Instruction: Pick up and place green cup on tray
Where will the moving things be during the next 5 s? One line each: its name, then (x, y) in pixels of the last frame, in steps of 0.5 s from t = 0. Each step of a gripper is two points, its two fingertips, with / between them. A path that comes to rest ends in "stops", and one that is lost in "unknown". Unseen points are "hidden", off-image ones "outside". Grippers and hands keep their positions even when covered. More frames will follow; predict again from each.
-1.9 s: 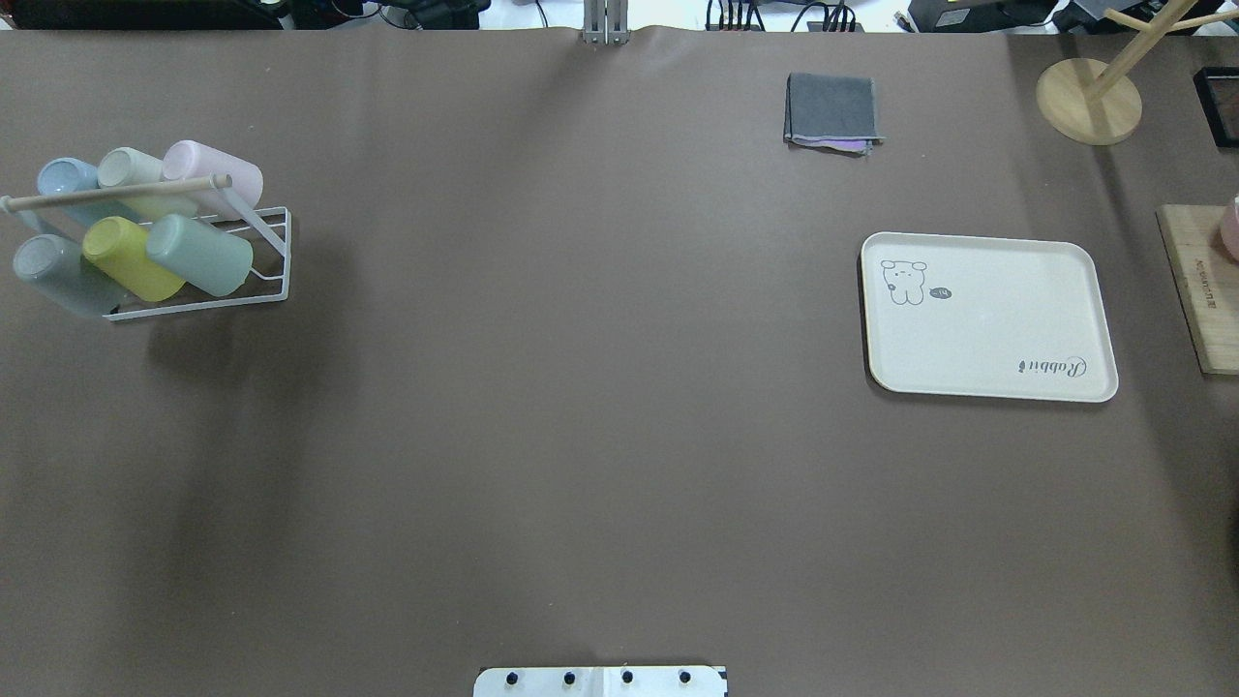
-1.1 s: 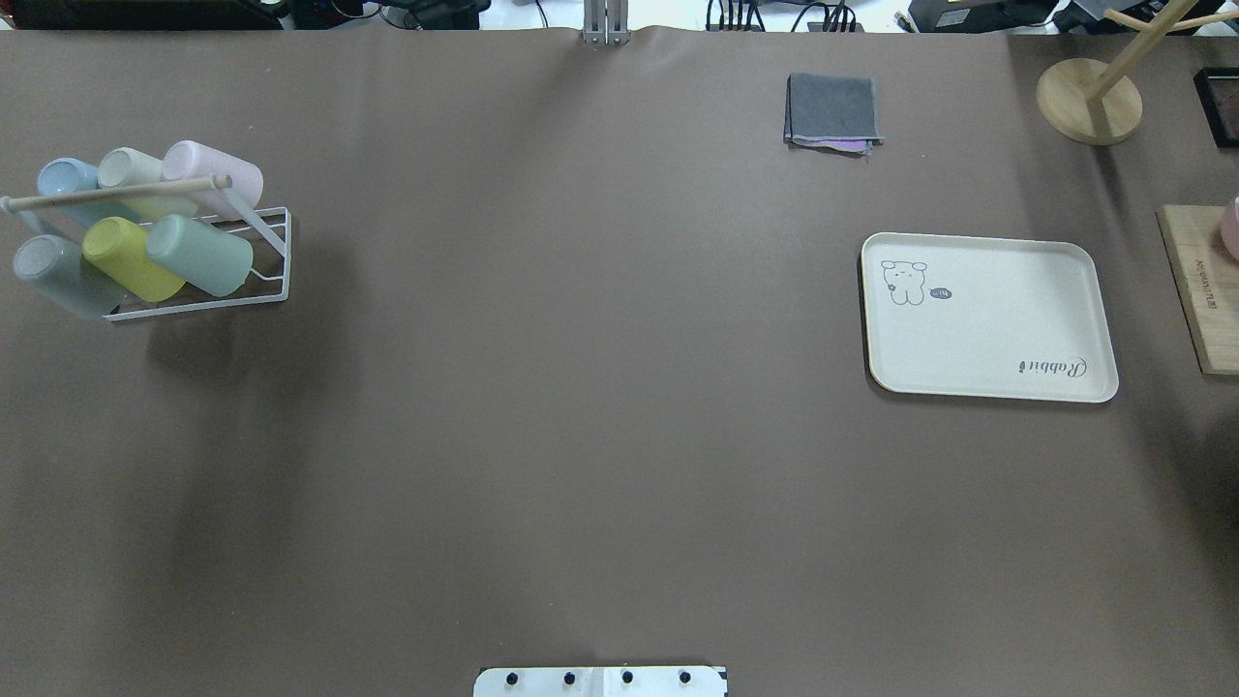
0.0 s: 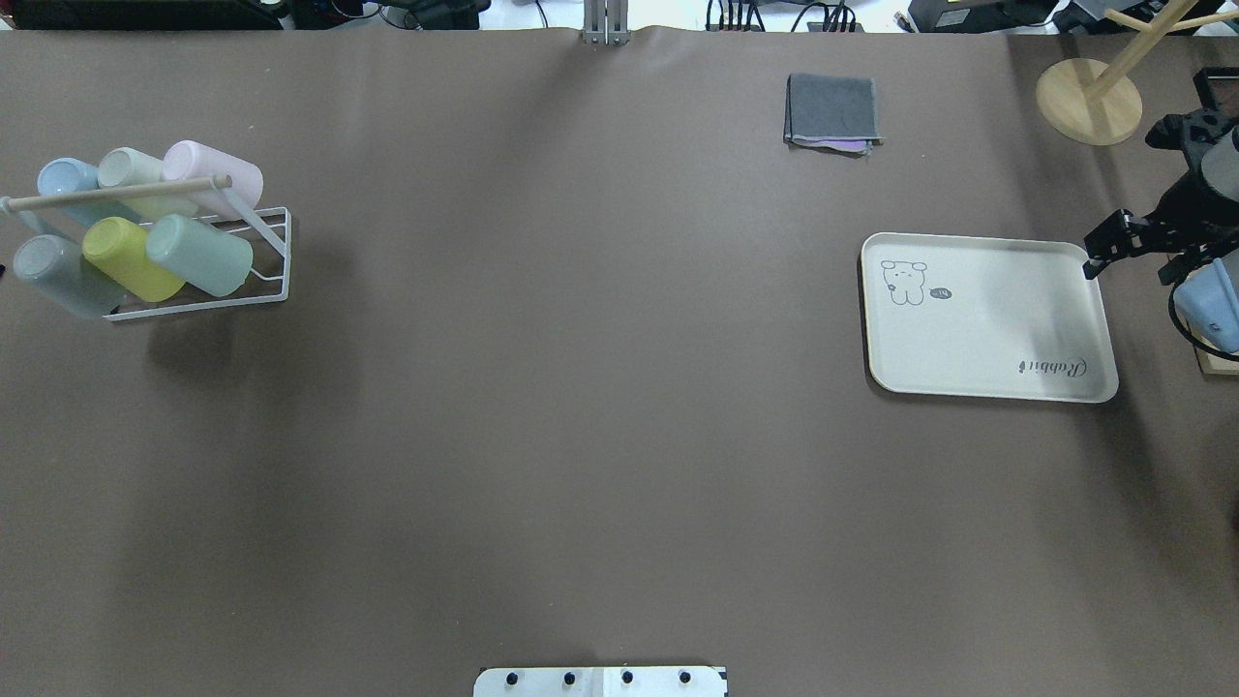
white rectangular tray: (987, 318) (987, 318) (987, 318) (987, 318) (988, 318) (990, 318) (991, 315) (986, 313) (976, 310) (965, 298) (906, 264)
robot's left gripper: outside (60, 271)/(115, 347) (133, 275)/(131, 360) (151, 253)/(101, 317) (183, 294)/(118, 341) (220, 297)/(153, 338) (238, 280)/(172, 320) (244, 269)/(184, 311) (237, 267)/(178, 309) (246, 266)/(185, 307) (241, 259)/(179, 299)
robot's right gripper: (1090, 274)/(1160, 278) (1090, 296)/(1156, 300) (1093, 313)/(1151, 318) (1090, 320)/(1136, 323) (1087, 327)/(1122, 330) (1094, 329)/(1113, 330) (1101, 330)/(1106, 330) (1101, 324)/(1106, 324) (1100, 315)/(1103, 316) (1090, 306)/(1093, 307) (1043, 273)/(1046, 274)

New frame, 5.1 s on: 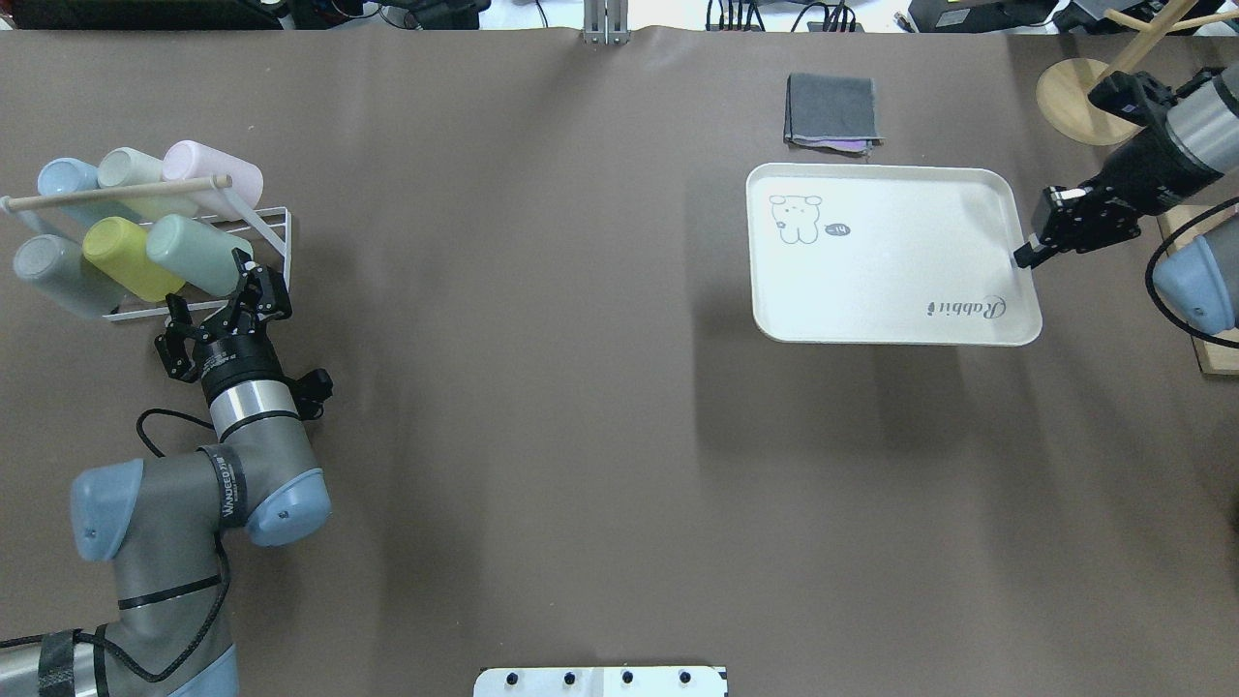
white rectangular tray: (891, 256) (729, 265) (601, 317) (549, 379) (540, 397) stops
green cup: (199, 254) (199, 254) (199, 254) (200, 253) (203, 247) (205, 223) (174, 208) (162, 184) (275, 195) (415, 240) (497, 295)
robot's left gripper: (238, 256)/(178, 297) (238, 243)/(179, 285) (230, 232)/(171, 275) (226, 227)/(169, 269) (227, 228)/(184, 260) (236, 208)/(186, 235) (210, 199)/(154, 222) (199, 170)/(145, 199) (298, 163)/(277, 206) (438, 207)/(456, 262) (529, 260)/(560, 309)
robot's right gripper: (1017, 265)/(1020, 265) (854, 264)/(858, 264) (723, 333)/(727, 334) (676, 390)/(679, 390) (656, 395)/(681, 398) (685, 344)/(748, 352) (821, 307)/(880, 303) (998, 307)/(1052, 287) (1134, 329)/(1188, 304) outside outside

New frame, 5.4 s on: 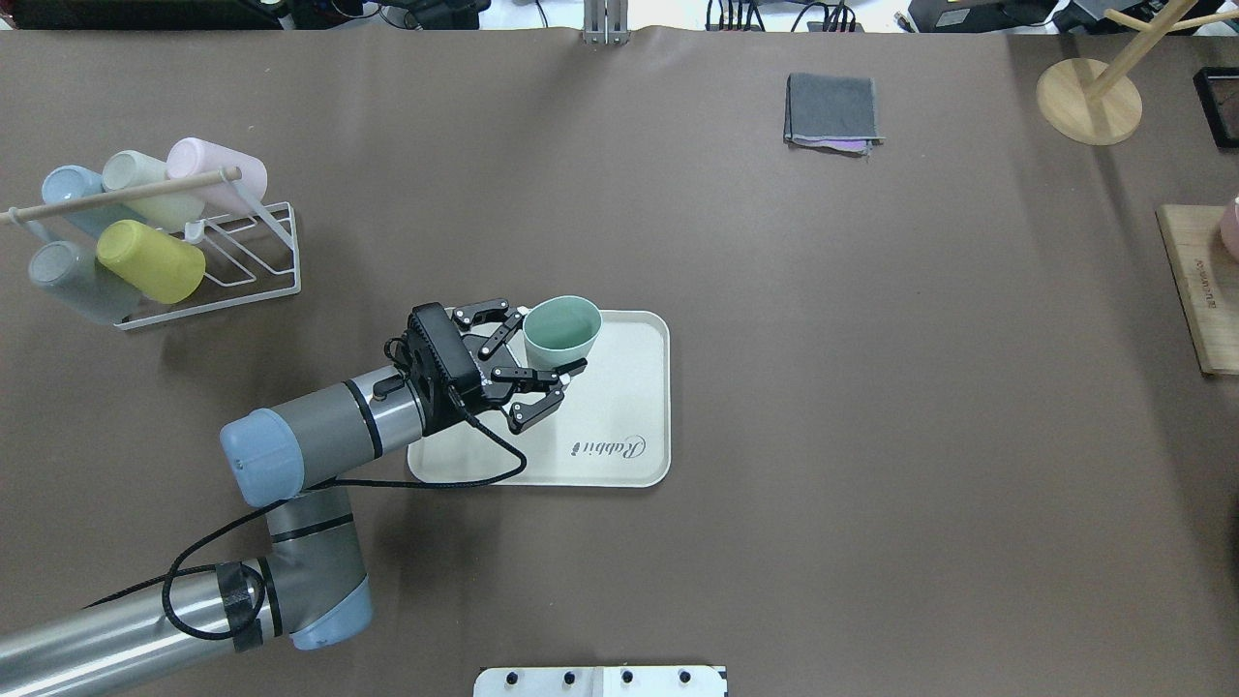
green cup: (561, 337) (568, 355) (571, 360) stops
robot's left gripper: (553, 314)/(582, 359) (562, 337)/(588, 380) (564, 343)/(590, 386) (565, 348)/(590, 390) (562, 344)/(590, 395) (564, 331)/(598, 394) (577, 236)/(621, 305) (499, 61)/(560, 128) outside outside outside

